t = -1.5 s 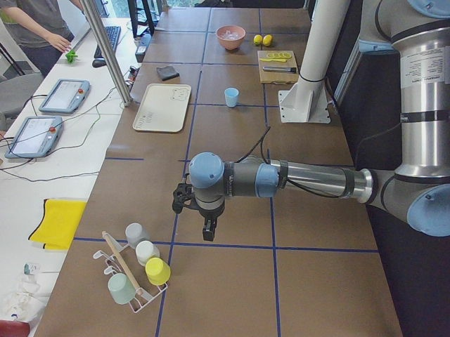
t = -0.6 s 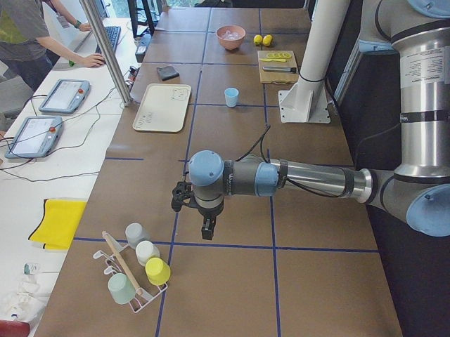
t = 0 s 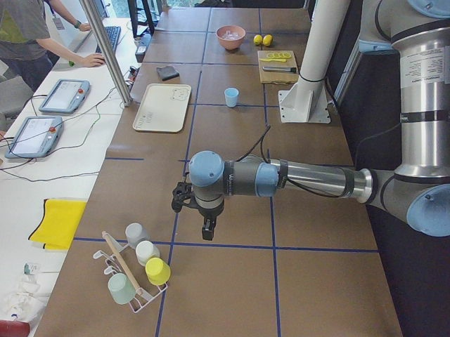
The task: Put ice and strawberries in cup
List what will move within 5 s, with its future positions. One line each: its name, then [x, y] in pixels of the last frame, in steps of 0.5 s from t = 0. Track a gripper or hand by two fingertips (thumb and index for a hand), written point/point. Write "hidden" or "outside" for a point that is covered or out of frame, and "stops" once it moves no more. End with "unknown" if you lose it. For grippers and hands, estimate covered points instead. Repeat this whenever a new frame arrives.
hand on the right: [89, 30]/[94, 28] [89, 30]/[94, 28] [89, 30]/[94, 28] [89, 30]/[94, 28] [89, 29]/[94, 27] [94, 29]/[99, 28] [105, 29]/[110, 28] [109, 30]/[115, 29] [109, 30]/[116, 30] [107, 31]/[113, 31] [100, 32]/[106, 33]
robot's right gripper: [228, 1]/outside [226, 6]/[222, 1] [227, 21]/[221, 16] [234, 29]/[228, 24] [239, 33]/[232, 28] [240, 34]/[233, 29] [239, 35]/[233, 30] [240, 36]/[234, 31] [239, 36]/[235, 32] [239, 36]/[237, 34] [236, 30]/[235, 29]

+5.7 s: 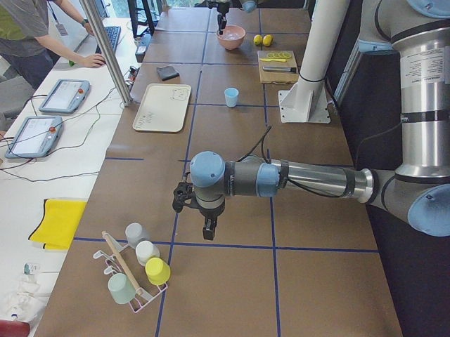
clear ice cube: [220, 34] [220, 52] hidden hidden hidden hidden hidden hidden hidden hidden hidden
hand on the right: [90, 34]/[95, 35] [90, 39]/[94, 42] [91, 41]/[95, 43] [91, 41]/[96, 44] [92, 42]/[97, 45] [92, 42]/[97, 45] [92, 42]/[97, 45] [90, 41]/[95, 43] [87, 39]/[92, 40] [84, 38]/[90, 38] outside
robot's right gripper: [223, 35]/[222, 33] [221, 51]/[220, 50] [229, 74]/[228, 72] [234, 87]/[233, 84] [236, 91]/[234, 87] [236, 91]/[233, 82] [226, 79]/[223, 70] [220, 54]/[215, 46] [221, 34]/[214, 29] [227, 26]/[219, 21] [231, 31]/[222, 27]

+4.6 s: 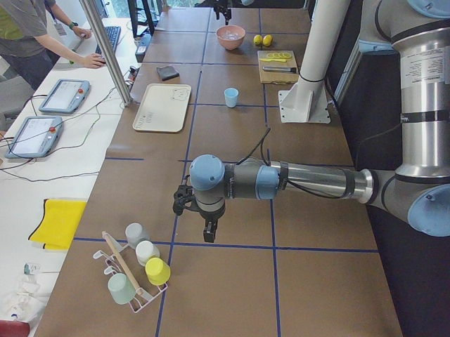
clear ice cube: [231, 38] [231, 38] [231, 38] [231, 38] [231, 38] [230, 37] [227, 32] [223, 27] [221, 39] [221, 56] [226, 68]
hand on the left: [101, 55]/[105, 60] [101, 55]/[105, 60] [96, 56]/[100, 61] [80, 59]/[84, 64] [65, 62]/[68, 67] [53, 64]/[56, 69] stops
robot's right gripper: [228, 26]/[219, 21] [232, 33]/[223, 29] [234, 36]/[225, 32] [235, 37]/[227, 34] [235, 39]/[228, 36] [234, 39]/[231, 38] [231, 36]/[228, 35] [226, 28]/[225, 26] [219, 34]/[219, 32] [224, 59]/[224, 57] [231, 73]/[230, 70]

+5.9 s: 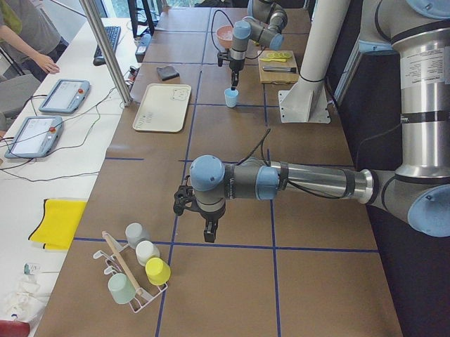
hand on the left: [56, 64]/[59, 70] [56, 64]/[59, 70] [55, 63]/[59, 68] [54, 60]/[60, 65] [54, 60]/[60, 65] [54, 59]/[59, 65] [51, 58]/[54, 65] [48, 49]/[50, 56] [44, 39]/[47, 45] [79, 32]/[82, 32] outside
robot's right gripper: [234, 90]/[233, 87] [234, 92]/[233, 85] [228, 81]/[225, 72] [223, 55]/[218, 47] [222, 34]/[216, 27] [228, 27]/[222, 21] [228, 30]/[222, 24] [230, 31]/[224, 25] [232, 33]/[226, 27] stops

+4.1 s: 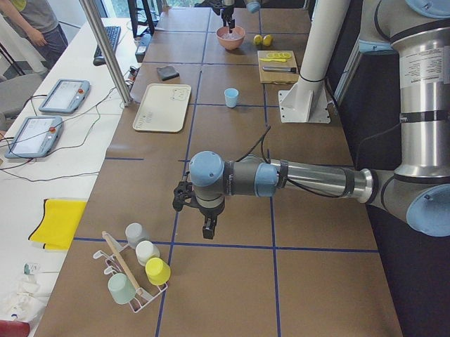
clear ice cube: [230, 35] [230, 35] [230, 35] [230, 35] [230, 35] [228, 32] [226, 31] [225, 46] [225, 61] [225, 74] [229, 82]
hand on the left: [44, 38]/[46, 44] [83, 32]/[86, 31] outside outside outside outside outside outside outside outside outside
robot's right gripper: [232, 33]/[226, 27] [232, 34]/[227, 29] [233, 35]/[227, 30] [233, 36]/[228, 31] [232, 35]/[230, 33] [230, 33]/[228, 31] [225, 29]/[224, 27] [219, 36]/[219, 35] [221, 59]/[221, 57] [227, 79]/[227, 76] [234, 90]/[233, 87]

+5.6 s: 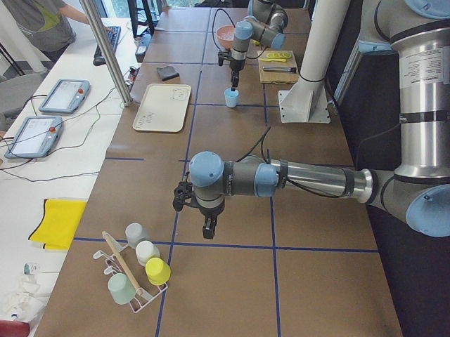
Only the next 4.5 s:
robot's left gripper: [212, 234]/[217, 209] [212, 234]/[217, 209] [210, 230]/[216, 206] [209, 228]/[215, 204] [206, 224]/[212, 200] [189, 211]/[199, 189] [190, 196]/[199, 174] [206, 186]/[211, 166] [214, 187]/[218, 169] [218, 197]/[221, 179]
robot's right gripper: [234, 91]/[233, 83] [220, 72]/[218, 64] [210, 42]/[205, 35] [215, 18]/[209, 12] [234, 6]/[231, 0] [239, 1]/outside stops

